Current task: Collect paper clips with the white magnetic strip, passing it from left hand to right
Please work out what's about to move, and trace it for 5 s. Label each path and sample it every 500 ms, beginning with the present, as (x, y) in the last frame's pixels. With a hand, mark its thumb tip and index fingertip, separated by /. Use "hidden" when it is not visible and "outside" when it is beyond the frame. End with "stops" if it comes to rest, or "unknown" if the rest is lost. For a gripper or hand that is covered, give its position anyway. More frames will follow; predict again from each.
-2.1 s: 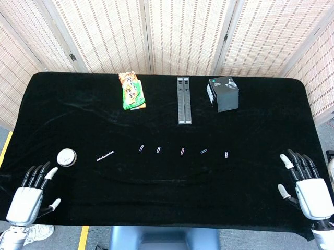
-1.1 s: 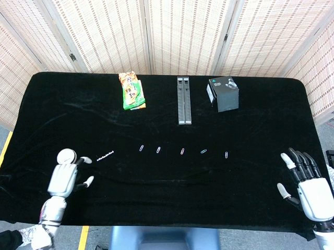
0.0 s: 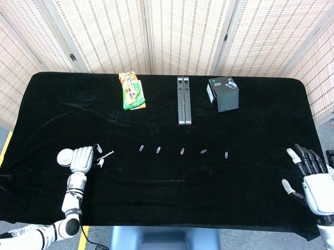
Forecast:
white magnetic strip: (105, 156) (105, 156) (103, 155) (105, 152) (121, 152) (132, 152) (140, 152) (149, 154) (154, 153) (156, 154) (168, 168)
pink paper clip: (141, 148) (141, 148) (141, 148) (141, 148) (141, 148) (142, 148) (148, 150) (158, 152) (163, 150) (165, 152) (178, 166)
white paper clip: (158, 150) (158, 150) (158, 150) (158, 150) (158, 150) (158, 150) (158, 150) (158, 150) (159, 150) (161, 152) (174, 166)
left robot hand: (103, 160)/(101, 153) (103, 160)/(102, 155) (101, 158)/(99, 156) (103, 155)/(102, 152) (118, 155)/(117, 152) (129, 155)/(128, 151) (136, 155)/(135, 152) (145, 157)/(144, 153) (150, 155)/(149, 152) (152, 157)/(152, 153) (164, 171)/(163, 167)
right robot hand: (283, 181)/(288, 149) (283, 180)/(288, 149) (283, 180)/(288, 149) (282, 181)/(287, 150) (285, 182)/(290, 151) (293, 184)/(301, 153) (295, 184)/(305, 153) (295, 183)/(305, 152) (300, 184)/(311, 152) (301, 184)/(312, 153) (300, 188)/(312, 156)

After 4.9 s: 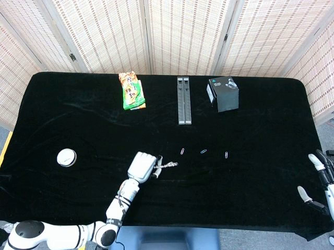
white magnetic strip: (164, 166) (182, 176) (184, 170) (184, 168) stops
pink paper clip: (174, 164) (192, 174) (194, 169) (194, 171) (192, 172) (192, 172) (192, 172) (192, 172) (192, 172) hidden hidden
white paper clip: (170, 164) (187, 174) (189, 169) stops
left robot hand: (160, 169)/(160, 165) (177, 178)/(177, 174) (180, 172)/(180, 169) (178, 173)/(183, 158) (168, 178)/(178, 146) (106, 180)/(110, 146) (56, 199)/(48, 164) (45, 201)/(36, 166) (42, 201)/(35, 165) (40, 203)/(34, 167) (36, 203)/(29, 166)
right robot hand: (299, 187)/(309, 155) (306, 192)/(320, 160) (311, 192)/(326, 160) (309, 191)/(322, 159) (303, 192)/(315, 160) (281, 190)/(285, 159) (252, 185)/(248, 158) (225, 179)/(219, 165) (199, 174)/(196, 165) (187, 172)/(184, 164) (186, 172)/(183, 163)

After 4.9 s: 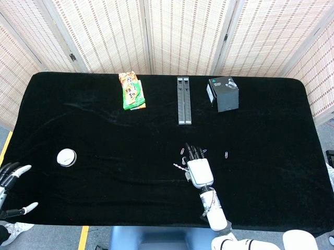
white magnetic strip: (183, 168) (182, 167) (182, 167) (182, 167) (183, 167) (184, 167) (185, 166) (187, 162) (194, 157) (220, 155) (223, 154)
left robot hand: (37, 204)/(30, 167) (33, 202)/(23, 165) (30, 201)/(19, 164) (28, 201)/(16, 164) (26, 201)/(14, 164) (26, 200)/(14, 164) (25, 199)/(13, 163) (23, 198)/(11, 163) (22, 196)/(9, 162) (25, 195)/(13, 161) (26, 193)/(14, 159)
right robot hand: (186, 173)/(184, 164) (185, 170)/(183, 161) (182, 170)/(179, 160) (179, 169)/(176, 161) (177, 168)/(176, 162) (178, 167)/(177, 164) (180, 166)/(178, 163) (181, 162)/(180, 159) (188, 158)/(188, 155) (214, 155)/(214, 152) (217, 154)/(217, 151)

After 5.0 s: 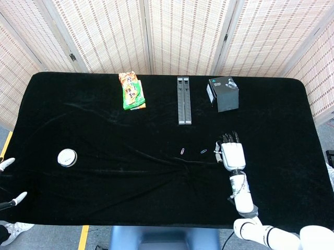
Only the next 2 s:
white magnetic strip: (223, 154) (225, 154) (226, 164) (225, 179) (224, 182)
left robot hand: (26, 193)/(14, 159) (25, 193)/(13, 159) (23, 194)/(10, 160) (20, 196)/(5, 162) (22, 196)/(8, 162)
right robot hand: (217, 154)/(217, 151) (218, 154)/(218, 151) (220, 166)/(219, 162) (219, 180)/(218, 176) (227, 183)/(220, 162)

